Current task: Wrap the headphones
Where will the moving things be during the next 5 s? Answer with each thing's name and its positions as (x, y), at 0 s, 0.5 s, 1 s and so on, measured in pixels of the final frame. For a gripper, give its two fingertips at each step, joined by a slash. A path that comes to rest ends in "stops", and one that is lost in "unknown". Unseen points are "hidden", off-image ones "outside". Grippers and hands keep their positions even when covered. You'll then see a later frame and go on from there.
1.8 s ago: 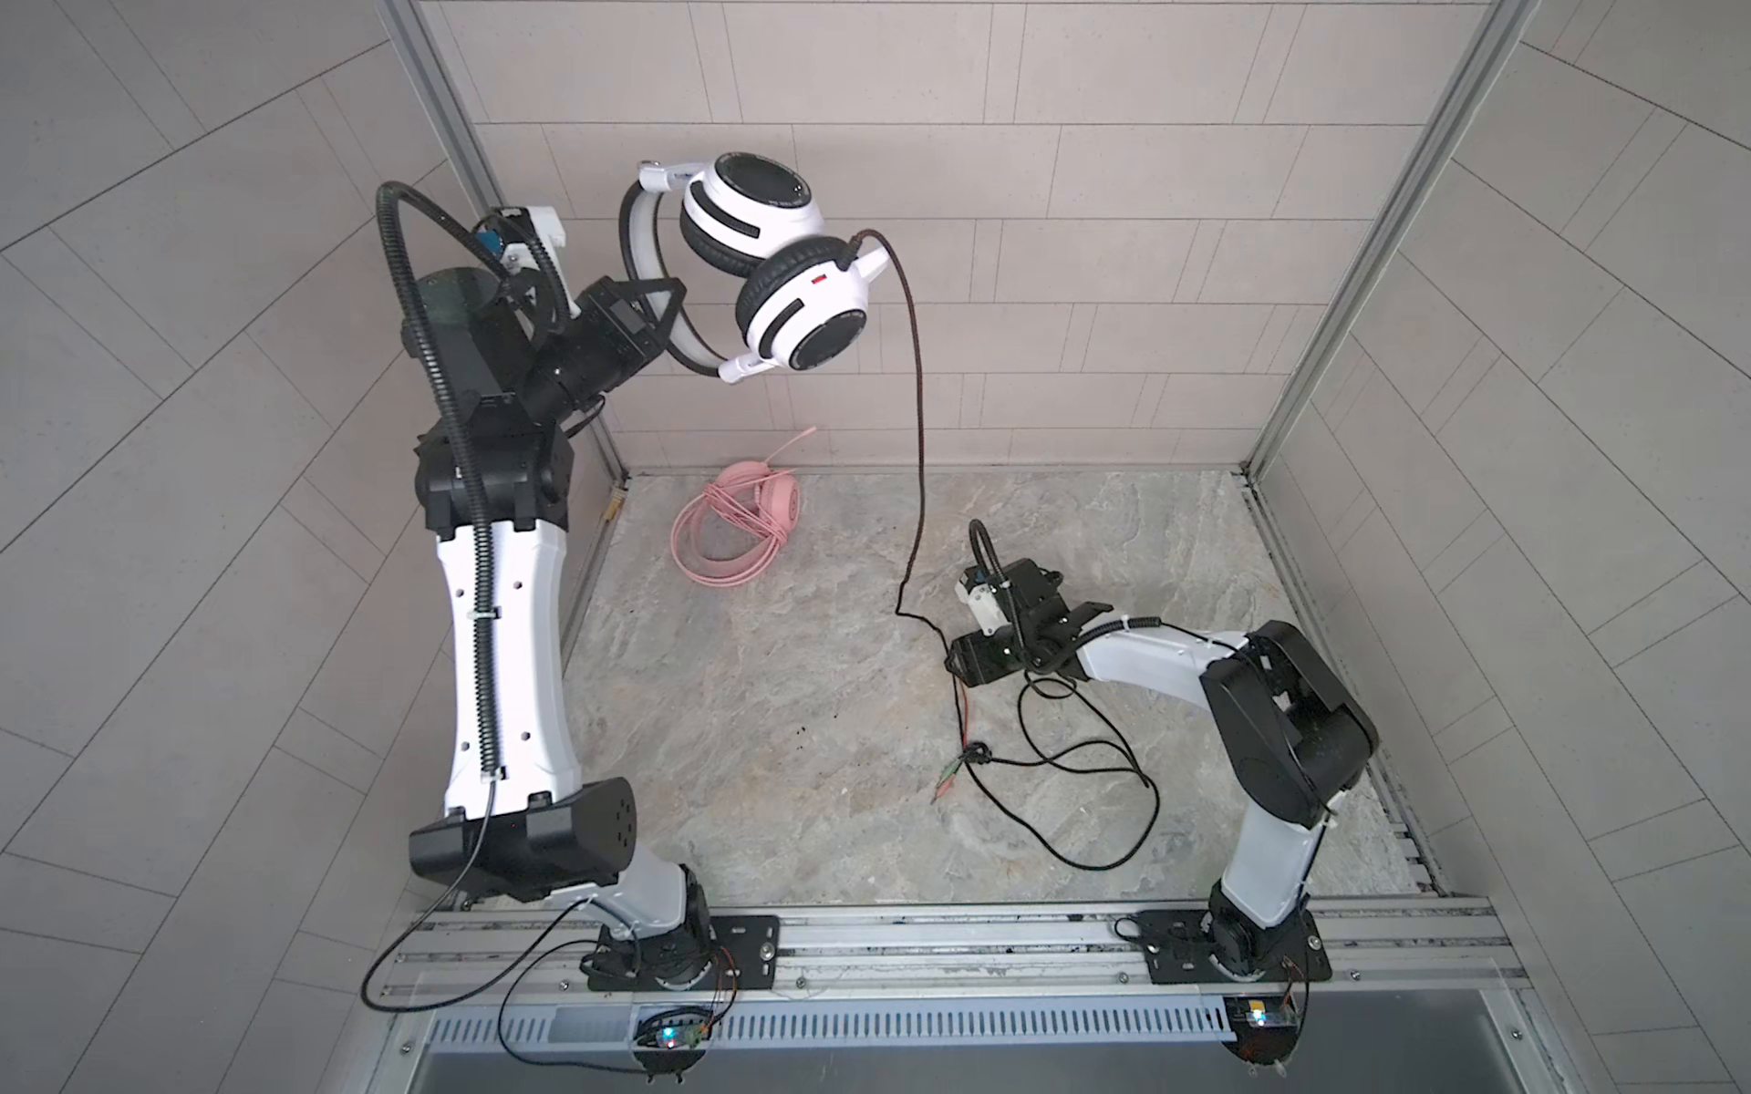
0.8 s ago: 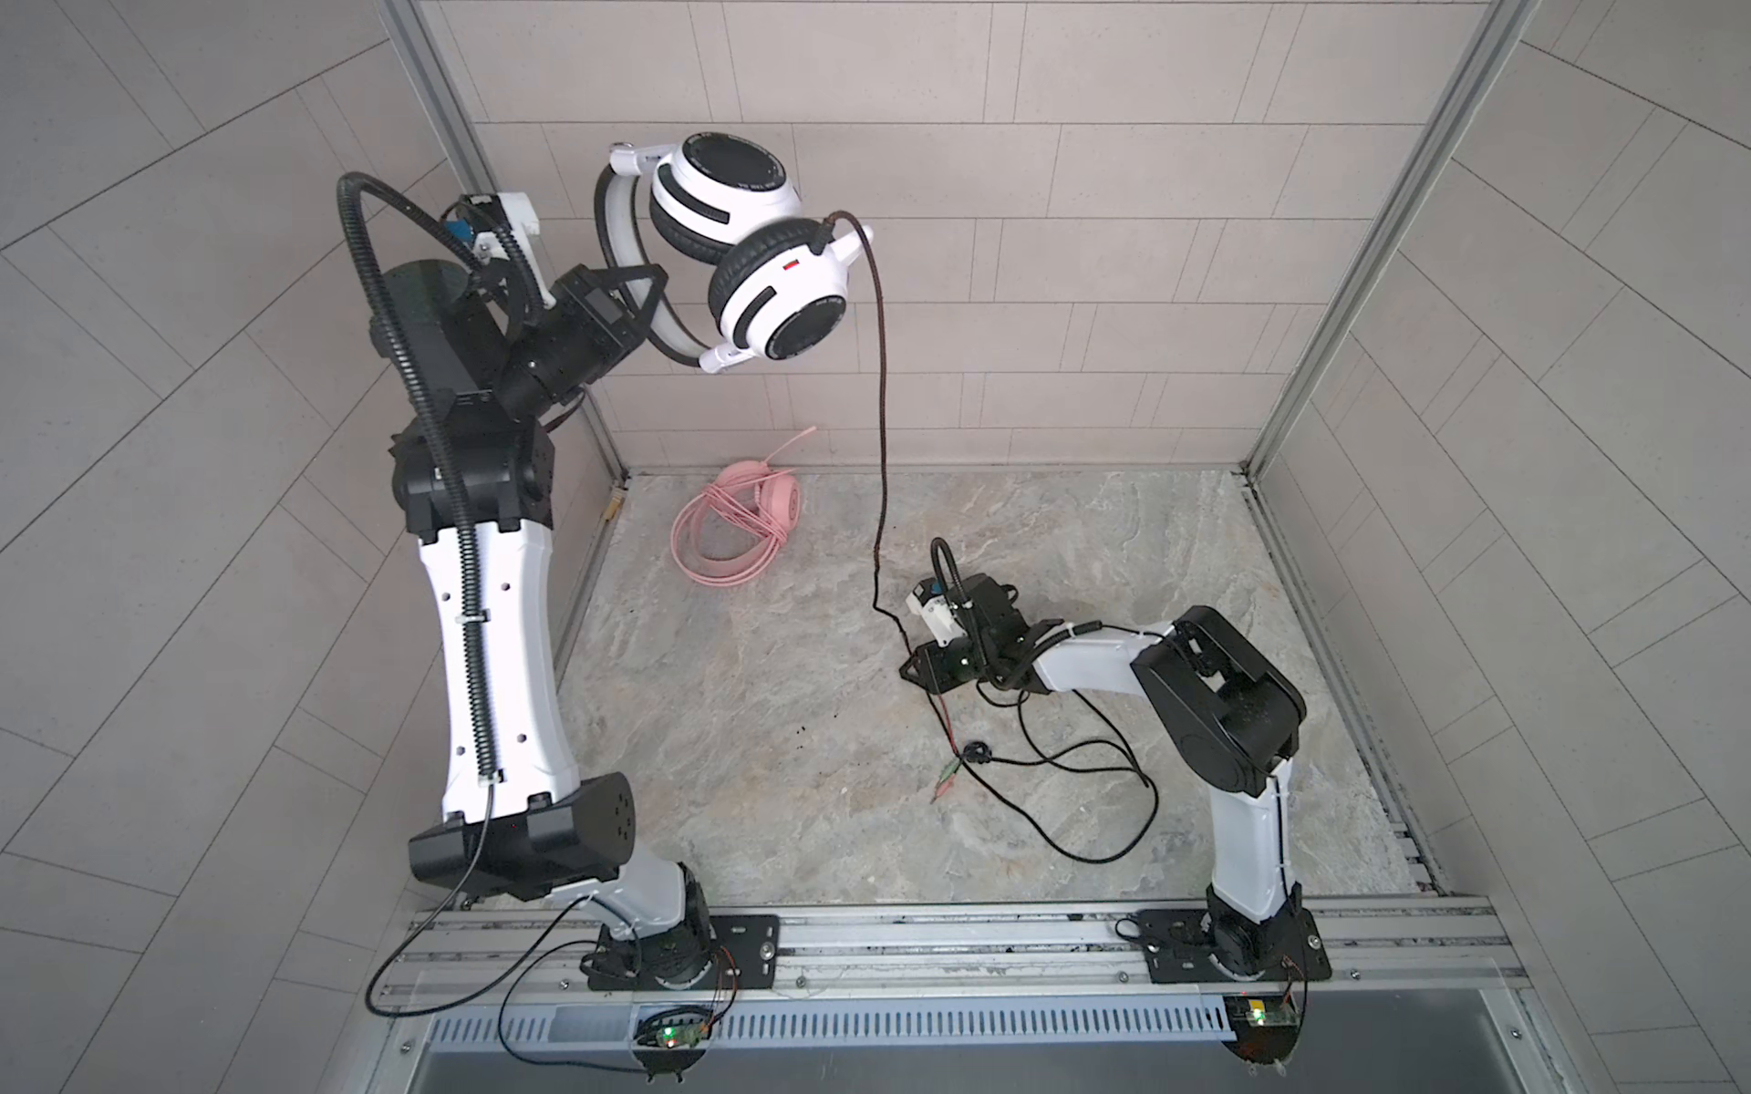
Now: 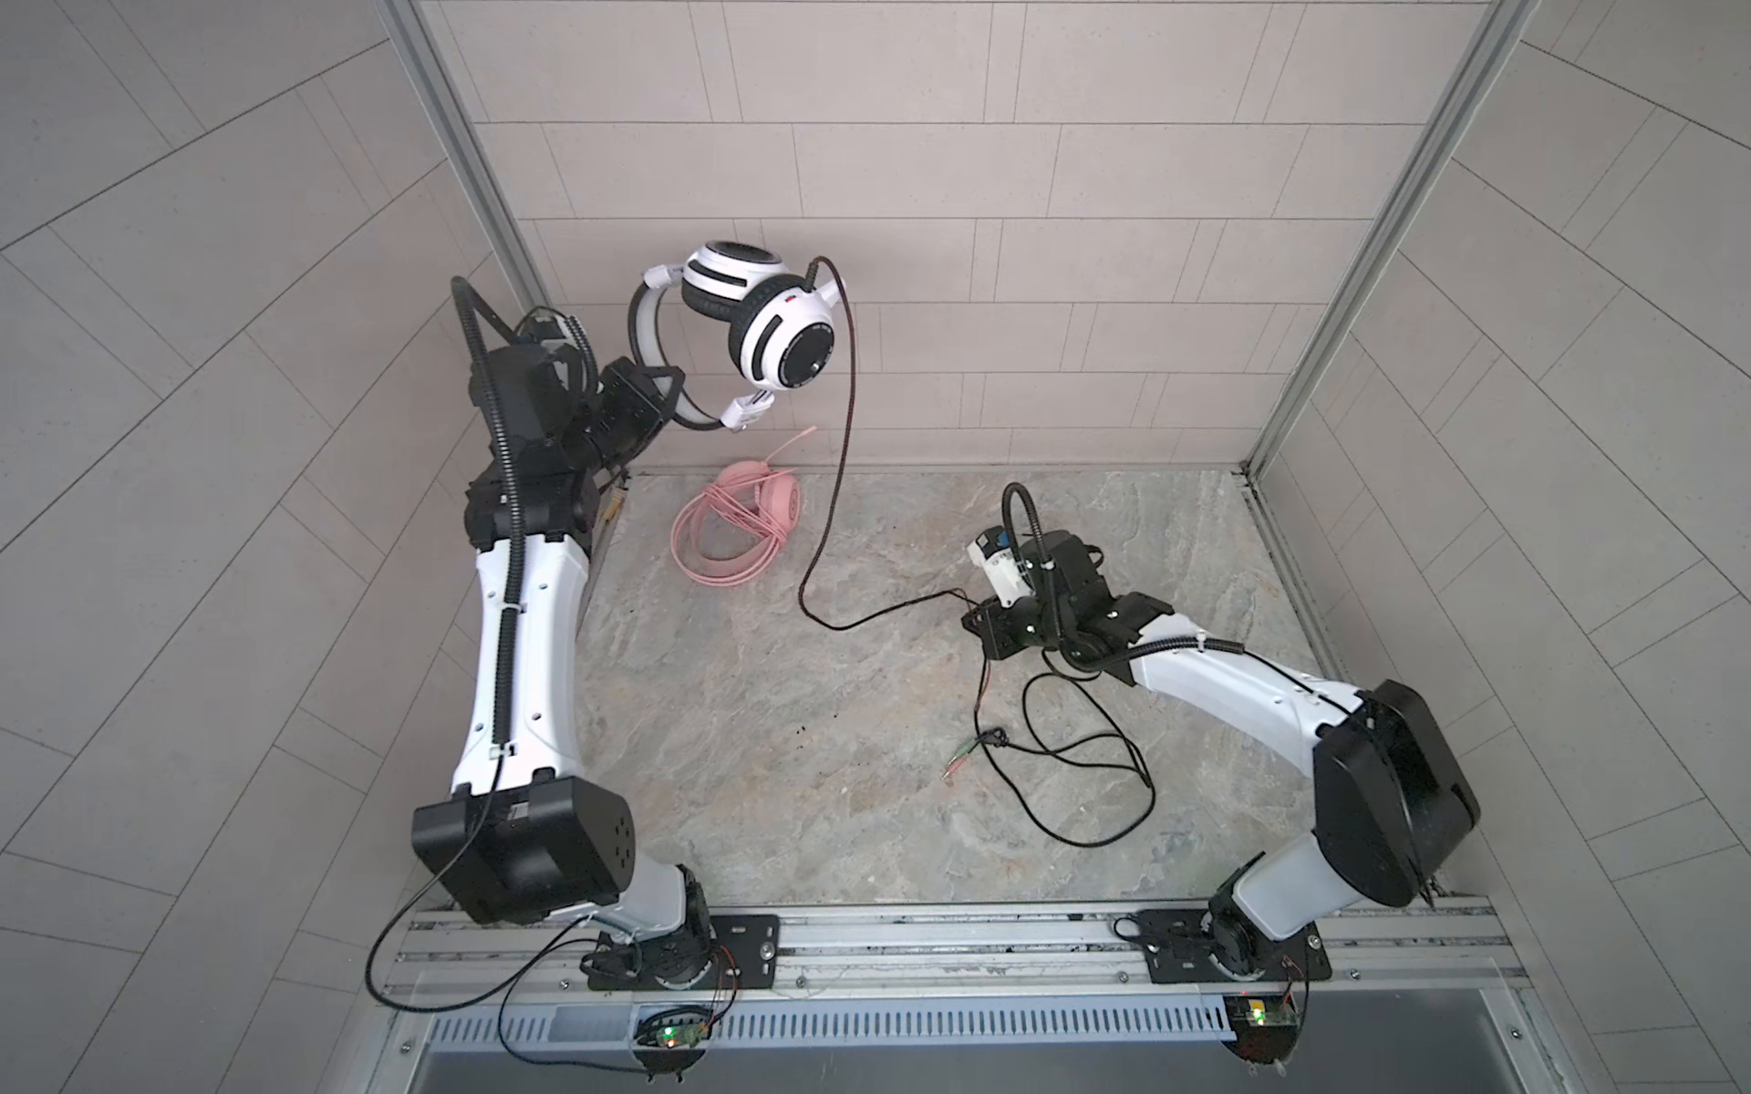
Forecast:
white and black wired headphones: (750, 320) (847, 398) (909, 495) (949, 575) (974, 659) (966, 663) (947, 650) (919, 647) (921, 666) (930, 662) (930, 618)
left gripper: (684, 375)/(670, 386) (754, 422)/(741, 421) (810, 483)/(797, 476) (859, 541)/(850, 531) (895, 588)/(892, 574) (879, 586)/(878, 572) (851, 571)/(850, 558) (824, 574)/(821, 561) (832, 586)/(826, 572) (843, 573)/(833, 573) (843, 540)/(830, 550)
right gripper: (963, 618)/(968, 624) (969, 612)/(974, 618) (979, 580)/(985, 586) (977, 548)/(982, 553) (1004, 514)/(1010, 520) (1049, 510)/(1055, 516) (1052, 535)/(1058, 540) (1044, 539)/(1049, 545) (1050, 532)/(1056, 538) (1057, 545)/(1060, 552) (1056, 567)/(1058, 575)

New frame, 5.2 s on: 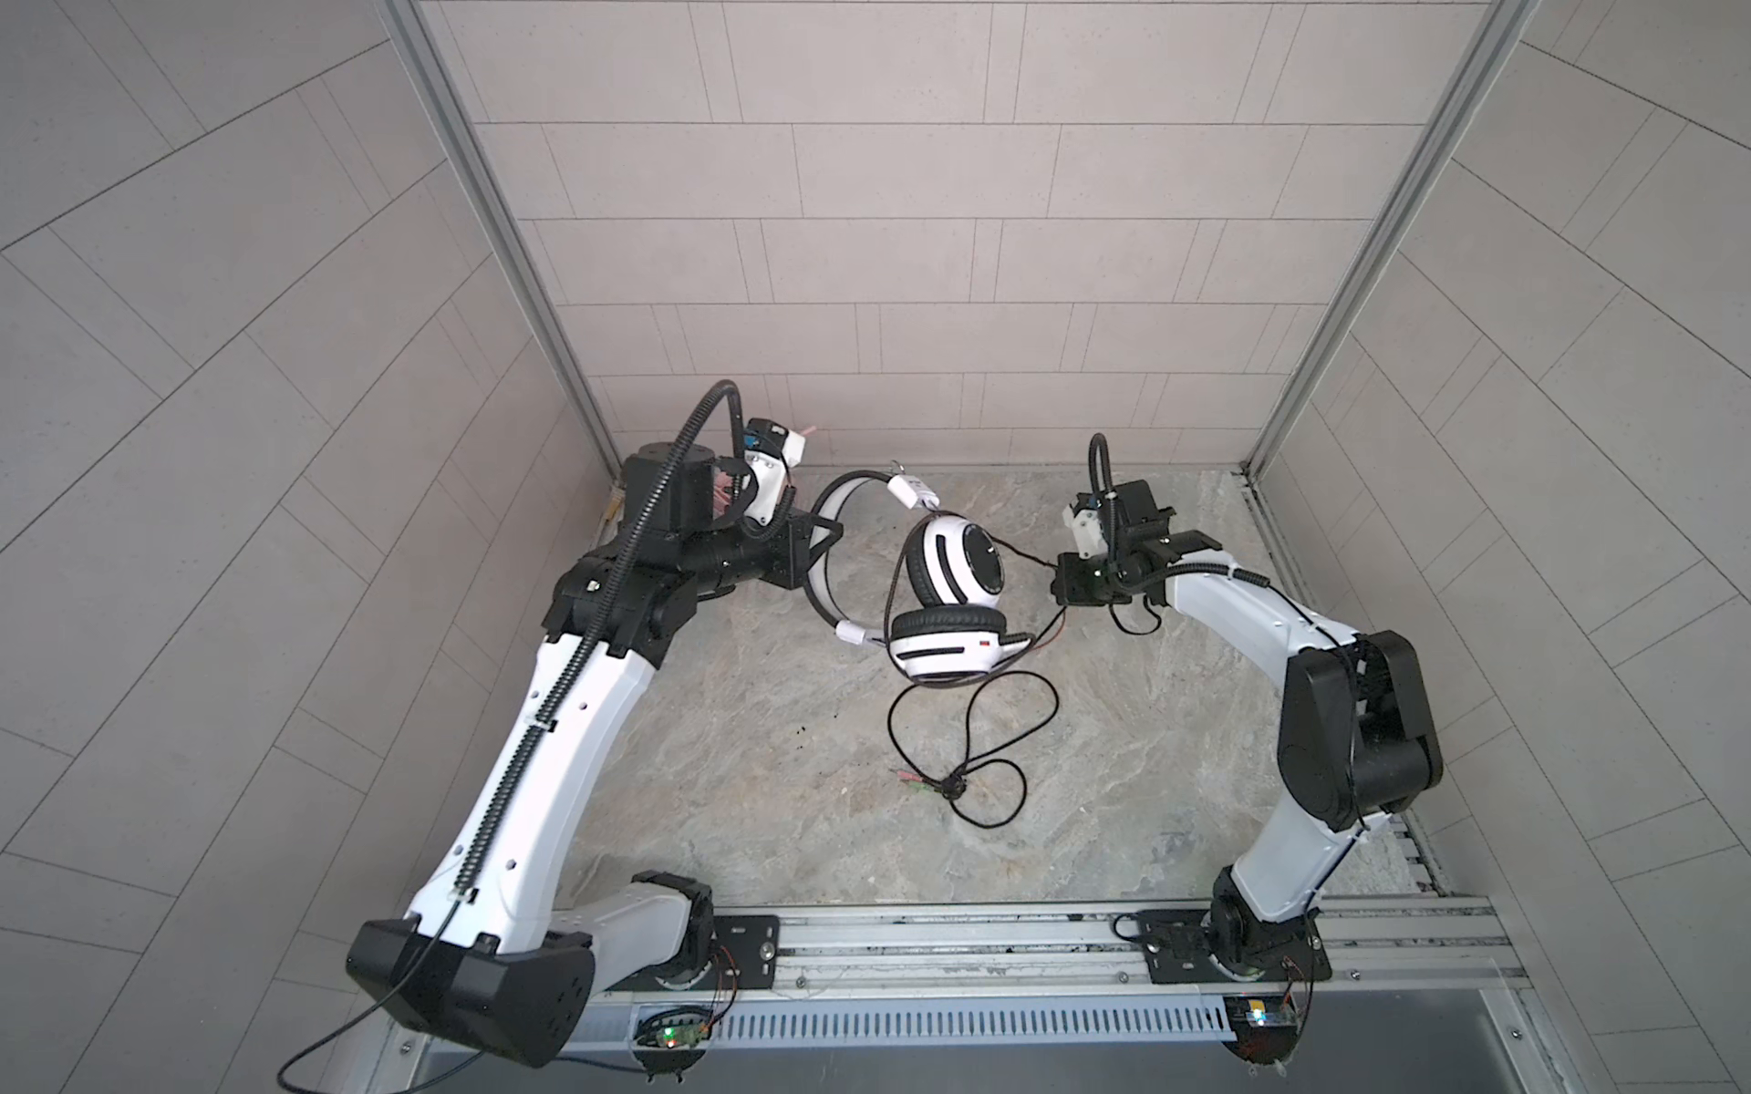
white and black wired headphones: (930, 593) (903, 473) (867, 457) (892, 498) (922, 533) (953, 625) (942, 638) (930, 640) (950, 662) stops
left gripper: (843, 525)/(829, 536) (804, 487)/(791, 492) (780, 495)/(766, 490) (818, 517)/(804, 511) (851, 544)/(840, 536) (861, 580)/(854, 567) (849, 582)/(844, 568) (842, 580)/(836, 566) (860, 586)/(852, 572) (869, 586)/(859, 576) (872, 571)/(859, 572)
right gripper: (1053, 577)/(1056, 585) (971, 637)/(977, 643) (922, 640)/(928, 645) (914, 629)/(919, 635) (908, 643)/(914, 648) (1000, 549)/(1006, 554) (1018, 547)/(1023, 552) (1017, 551)/(1023, 556) (1016, 540)/(1021, 546) (1007, 546)/(1012, 551) (1000, 566)/(1005, 573)

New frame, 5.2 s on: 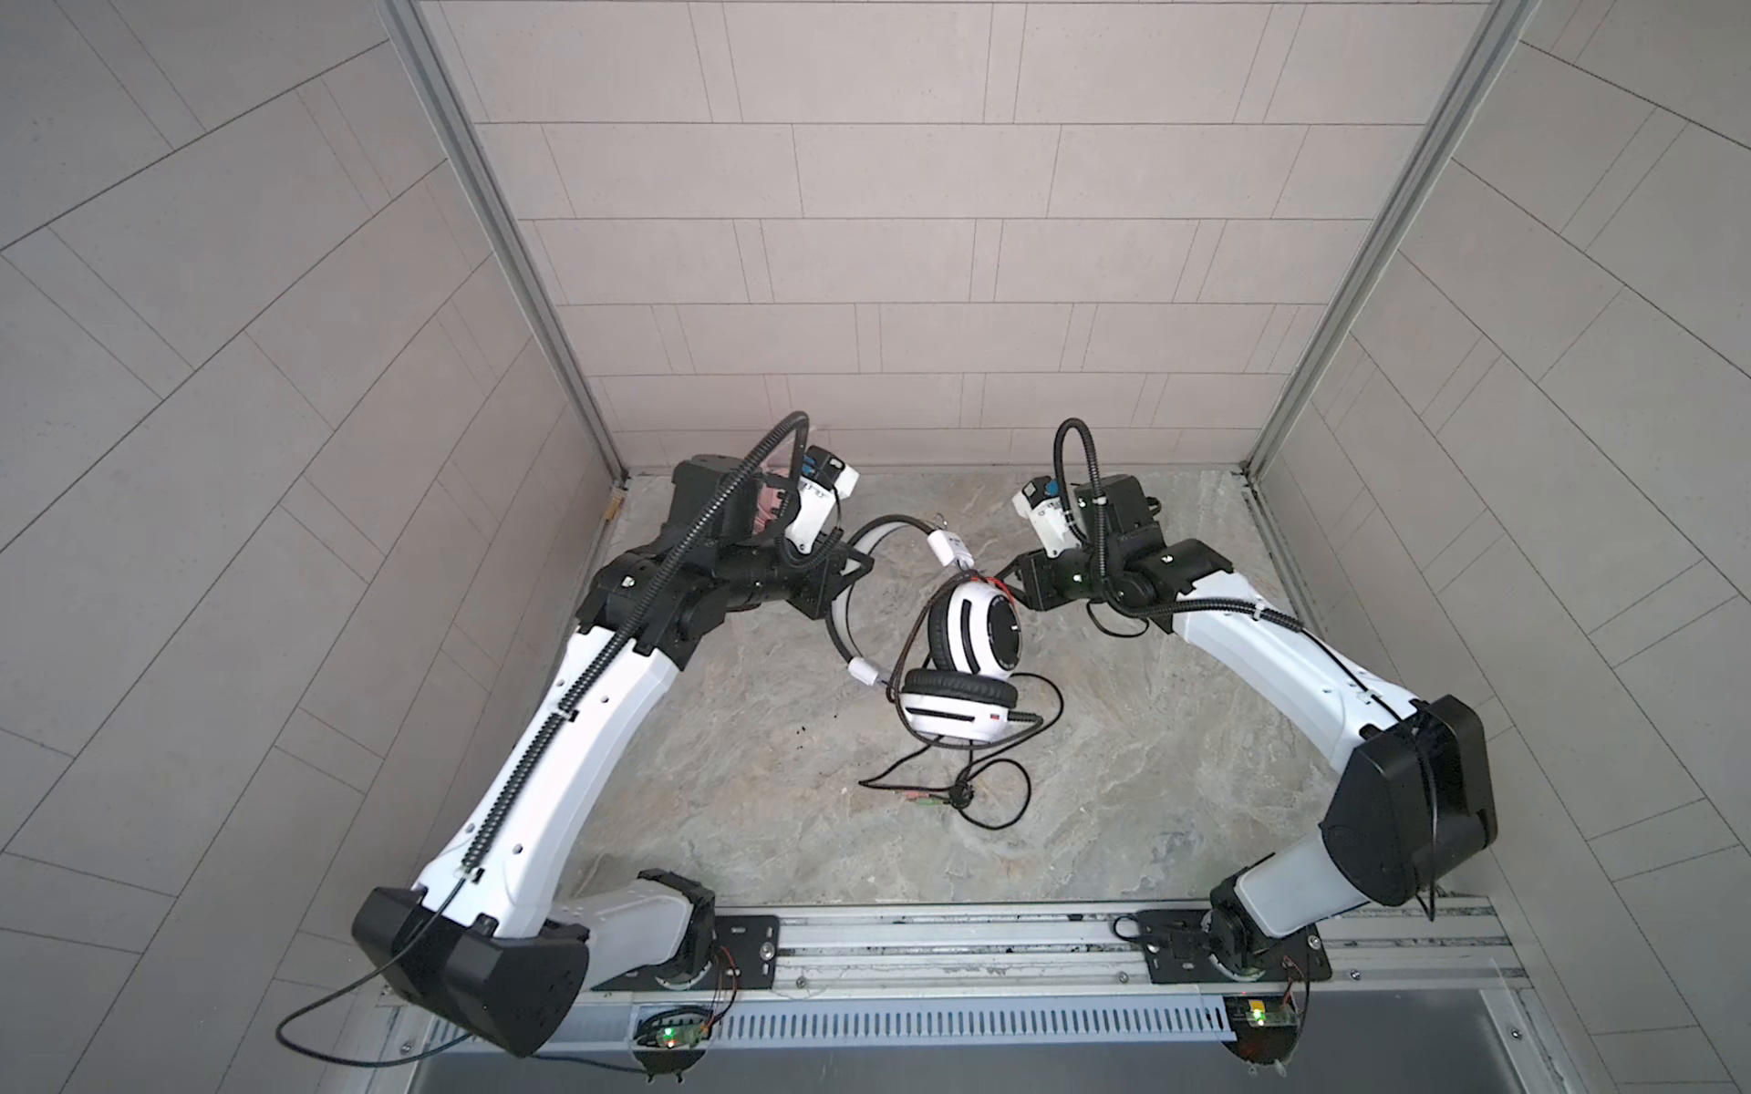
white and black wired headphones: (947, 654) (914, 531) (897, 449) (897, 443) (892, 440) (813, 398) (772, 387) (871, 475) (912, 541) (934, 599) (951, 625)
left gripper: (873, 561)/(859, 569) (820, 478)/(806, 489) (793, 429)/(780, 440) (793, 429)/(780, 440) (788, 427)/(774, 438) (723, 425)/(708, 426) (689, 433)/(673, 428) (789, 473)/(774, 467) (833, 502)/(819, 501) (858, 529)/(844, 533) (875, 537)/(862, 547)
right gripper: (999, 574)/(1004, 583) (979, 671)/(990, 688) (911, 719)/(925, 741) (892, 697)/(908, 717) (895, 665)/(903, 676) (939, 659)/(946, 667) (960, 631)/(966, 636) (971, 546)/(976, 551) (987, 526)/(992, 532) (1002, 524)/(1008, 530) (1005, 529)/(1011, 535)

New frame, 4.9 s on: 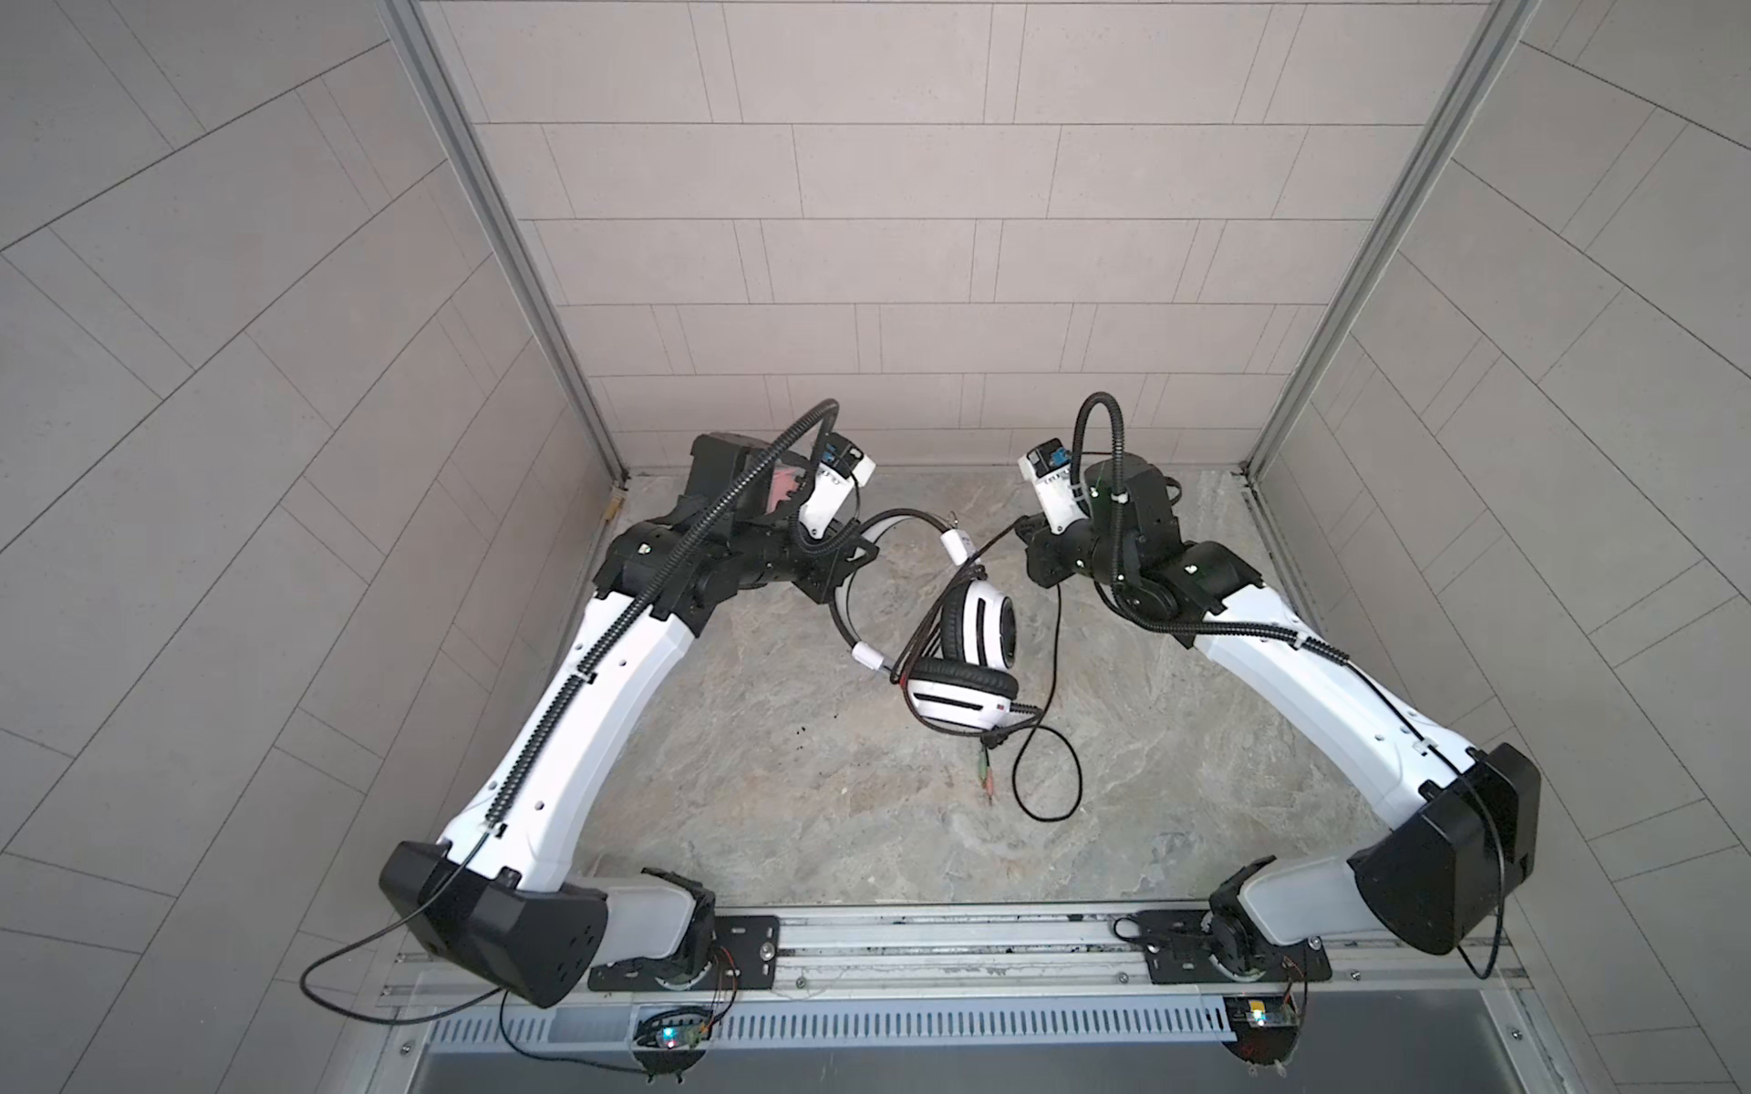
white and black wired headphones: (952, 645) (956, 575) (959, 545) (952, 512) (916, 433) (869, 429) (906, 511) (932, 598) (938, 645) (943, 662) (945, 673)
left gripper: (878, 550)/(865, 558) (886, 499)/(872, 511) (892, 470)/(879, 483) (874, 448)/(861, 461) (808, 426)/(797, 433) (787, 443)/(774, 437) (825, 498)/(813, 489) (848, 555)/(840, 543) (858, 583)/(850, 573) (874, 587)/(863, 584) (883, 588)/(869, 591)
right gripper: (1015, 522)/(1020, 528) (999, 559)/(1005, 565) (996, 591)/(1001, 597) (977, 619)/(982, 627) (931, 655)/(936, 663) (928, 693)/(934, 701) (960, 646)/(966, 653) (1004, 574)/(1010, 580) (1016, 538)/(1022, 544) (996, 551)/(1001, 556) (981, 562)/(987, 568)

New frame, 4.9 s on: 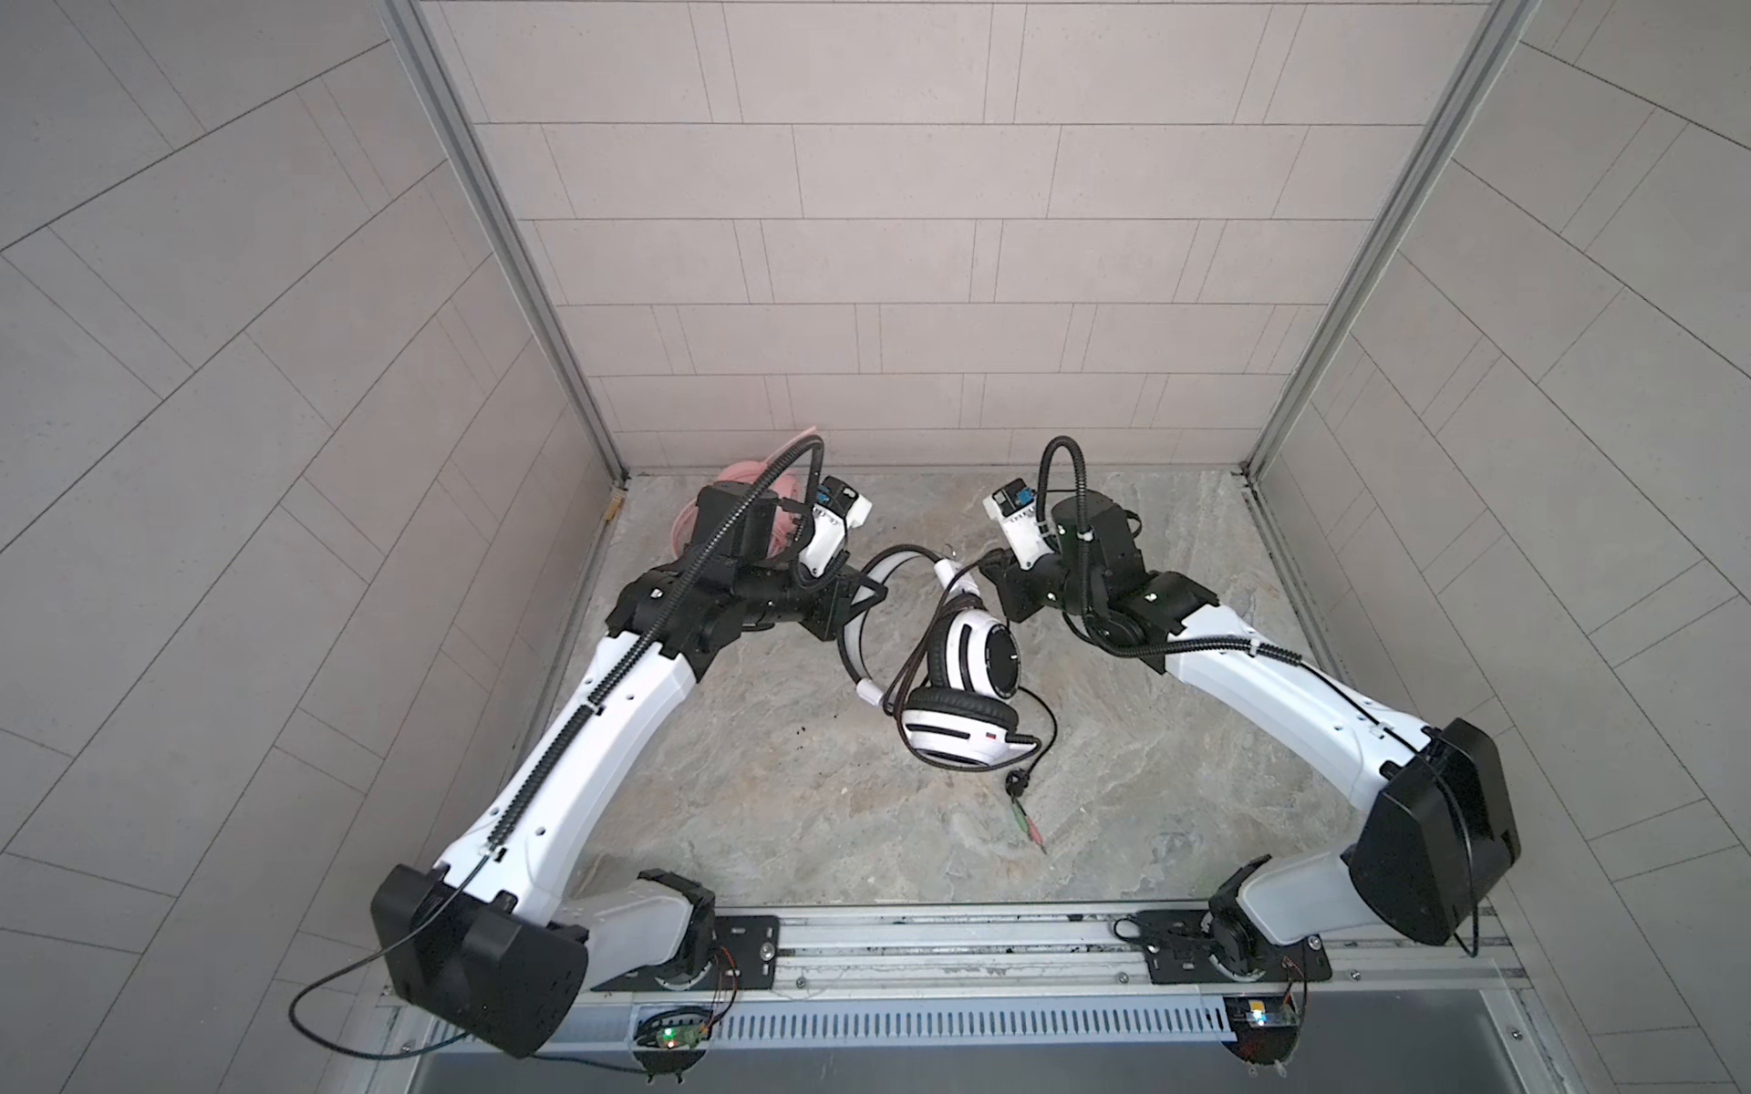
white and black wired headphones: (947, 676) (939, 664) (942, 641) (953, 611) (925, 522) (860, 410) (821, 433) (889, 544) (949, 671) (965, 708) (985, 700)
left gripper: (886, 591)/(873, 593) (869, 575)/(855, 582) (867, 555)/(854, 565) (876, 532)/(863, 545) (836, 475)/(822, 487) (767, 442)/(752, 445) (750, 465)/(734, 459) (820, 549)/(806, 542) (872, 625)/(865, 613) (896, 622)/(886, 615) (915, 594)/(902, 600)
right gripper: (980, 561)/(985, 566) (989, 567)/(995, 574) (987, 579)/(992, 587) (976, 596)/(982, 604) (965, 624)/(971, 632) (940, 659)/(946, 667) (940, 686)/(946, 694) (964, 602)/(969, 608) (1032, 542)/(1038, 547) (1030, 552)/(1036, 558) (1002, 571)/(1007, 577)

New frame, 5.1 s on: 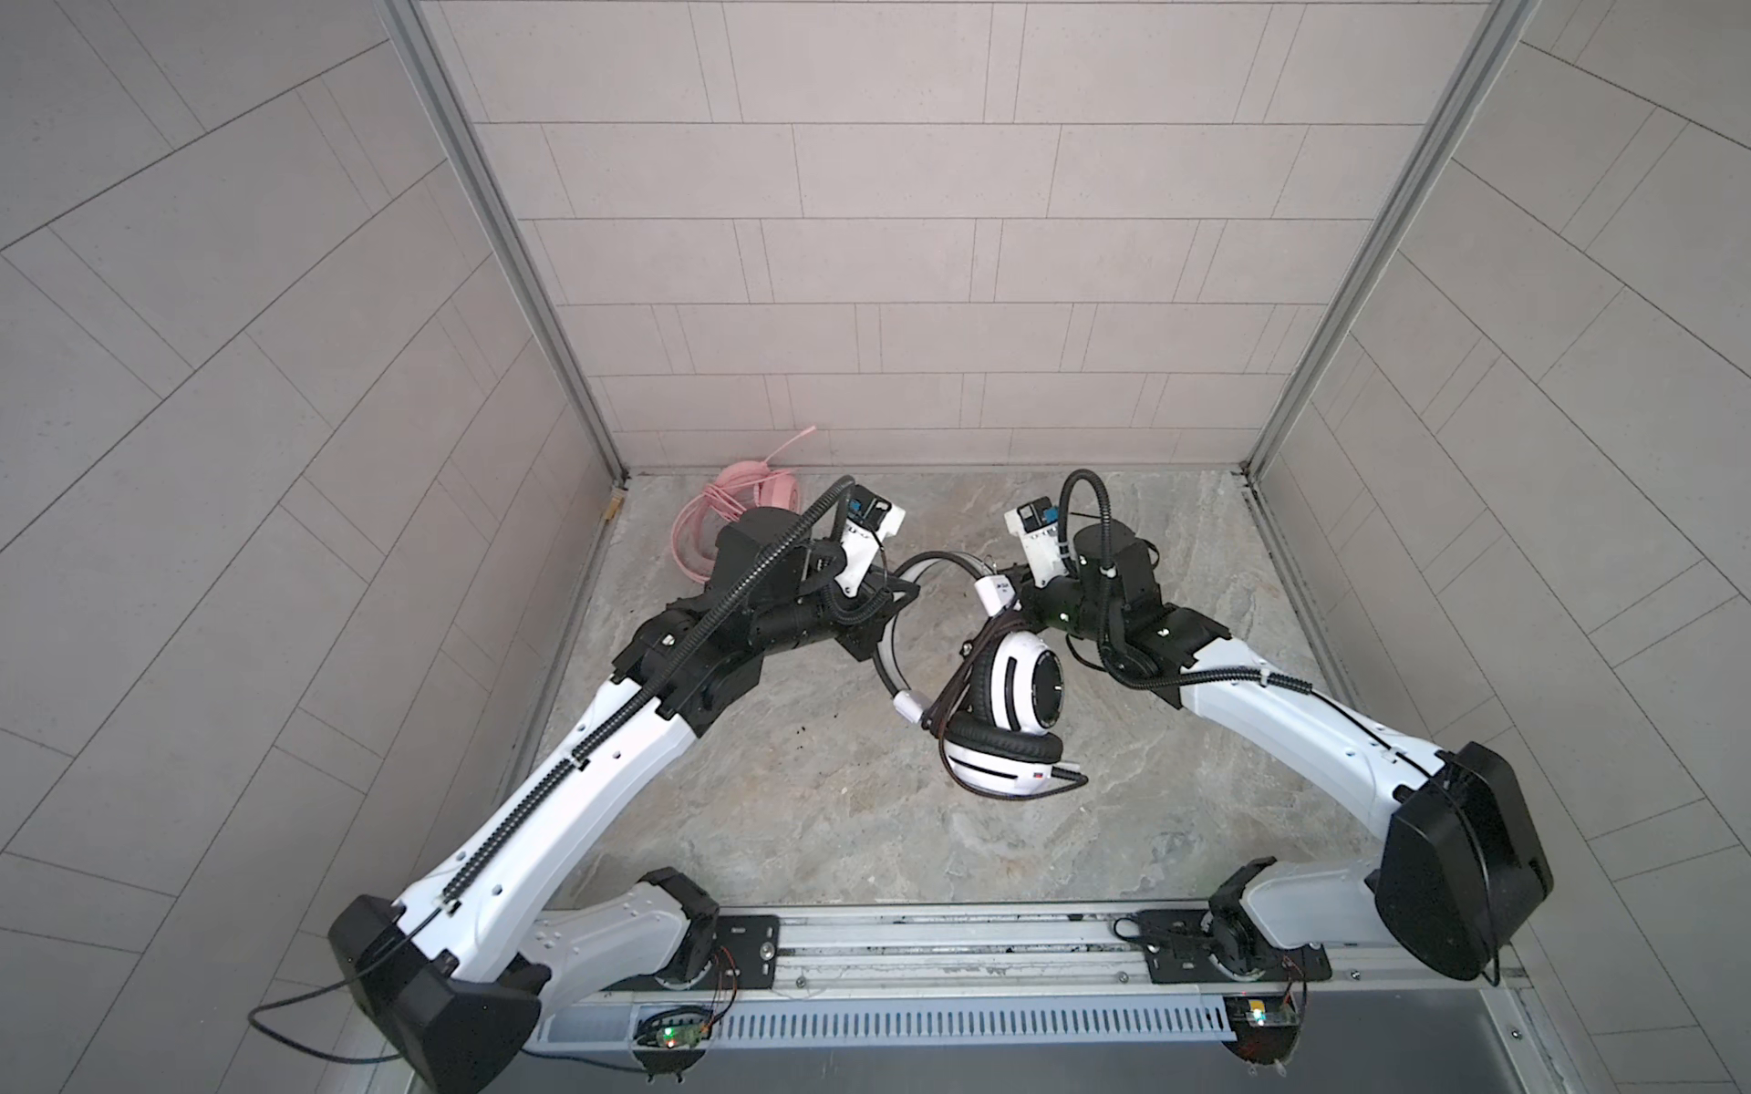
white and black wired headphones: (990, 697) (1001, 678) (968, 561) (930, 481) (873, 488) (884, 549) (926, 622) (957, 680) (958, 694) stops
left gripper: (919, 588)/(906, 596) (928, 563)/(914, 577) (865, 492)/(851, 506) (813, 473)/(802, 484) (788, 512)/(774, 507) (807, 557)/(793, 549) (843, 595)/(835, 583) (872, 619)/(869, 605) stops
right gripper: (996, 574)/(1001, 580) (955, 580)/(960, 588) (996, 602)/(1001, 610) (958, 607)/(963, 615) (933, 637)/(938, 645) (938, 612)/(944, 620) (954, 605)/(959, 613) (964, 607)/(969, 615) (967, 596)/(984, 609) (990, 578)/(1012, 594) (1023, 563)/(1045, 577)

